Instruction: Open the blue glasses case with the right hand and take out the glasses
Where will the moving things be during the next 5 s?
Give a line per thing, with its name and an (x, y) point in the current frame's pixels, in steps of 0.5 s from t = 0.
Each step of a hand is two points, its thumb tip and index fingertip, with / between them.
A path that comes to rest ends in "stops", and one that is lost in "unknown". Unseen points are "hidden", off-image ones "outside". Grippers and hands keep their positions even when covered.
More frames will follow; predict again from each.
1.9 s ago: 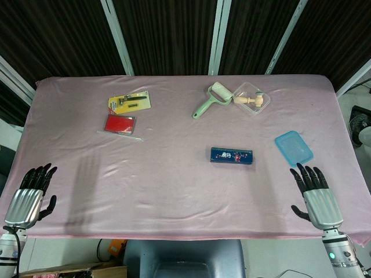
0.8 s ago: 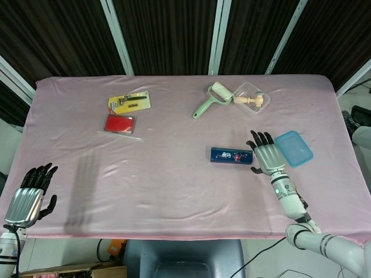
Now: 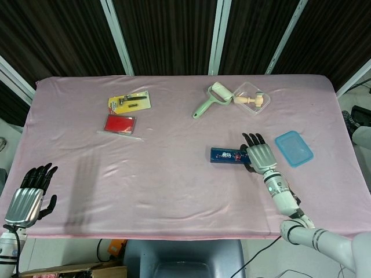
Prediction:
blue glasses case: (231, 156) (232, 157) (232, 151) (232, 149) (232, 149) (228, 150) (213, 159) (207, 173) (213, 185) (221, 179) (223, 176)
wire-frame glasses: hidden hidden (231, 156) (231, 156) (231, 156) (228, 158) (216, 165) (214, 173) (218, 177) (220, 169) (221, 166)
left robot hand: (55, 195)/(57, 166) (56, 195)/(59, 167) (57, 195)/(60, 166) (58, 195)/(61, 167) (59, 196)/(62, 167) (59, 196)/(62, 168) (59, 197)/(63, 168) (61, 198)/(65, 169) (63, 198)/(68, 170) (63, 197)/(68, 170) (60, 196)/(64, 169)
right robot hand: (244, 162)/(241, 151) (248, 163)/(242, 151) (244, 144)/(240, 134) (239, 148)/(234, 135) (233, 161)/(225, 147) (222, 169)/(215, 156) (213, 185)/(202, 171) (229, 198)/(217, 184) (247, 194)/(236, 181) (240, 175)/(232, 164) (240, 170)/(231, 155)

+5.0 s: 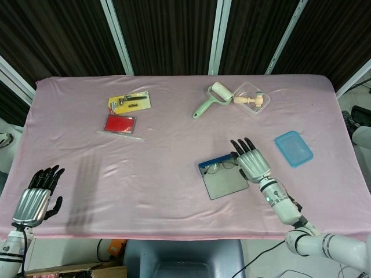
blue glasses case: (223, 176) (223, 176) (223, 177) (223, 177) (224, 178) (221, 173) (218, 161) (218, 164) (219, 165) (229, 162) (241, 158)
wire-frame glasses: (221, 166) (221, 167) (221, 167) (221, 168) (221, 169) (219, 163) (217, 155) (218, 158) (219, 160) (229, 157) (242, 153)
right robot hand: (240, 170)/(231, 155) (223, 164)/(218, 154) (222, 163)/(217, 154) (222, 163)/(217, 154) (221, 164)/(217, 155) (220, 158)/(217, 151) (220, 150)/(219, 144) (219, 152)/(218, 146) (220, 153)/(219, 147) (232, 151)/(232, 144) (246, 147)/(246, 141)

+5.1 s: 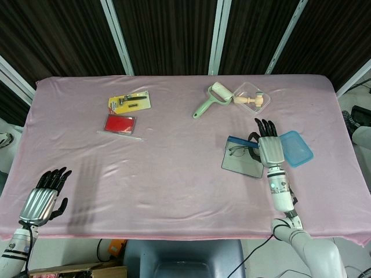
blue glasses case: (243, 157) (241, 157) (248, 149) (262, 141) (265, 145) stops
wire-frame glasses: (245, 153) (239, 166) (240, 169) stops
right robot hand: (249, 147)/(249, 141) (245, 146)/(244, 140) (255, 137)/(254, 131) (267, 137)/(268, 118) (258, 152)/(258, 128) (246, 162)/(244, 154) (245, 165)/(244, 159) (243, 166)/(243, 163) stops

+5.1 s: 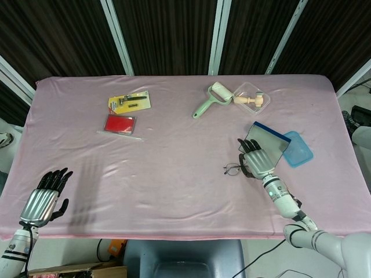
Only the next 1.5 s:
wire-frame glasses: (241, 170) (229, 167) (183, 172) (159, 179)
right robot hand: (241, 166)/(241, 164) (229, 163)/(229, 161) (184, 170)/(183, 167) (163, 175)/(156, 161)

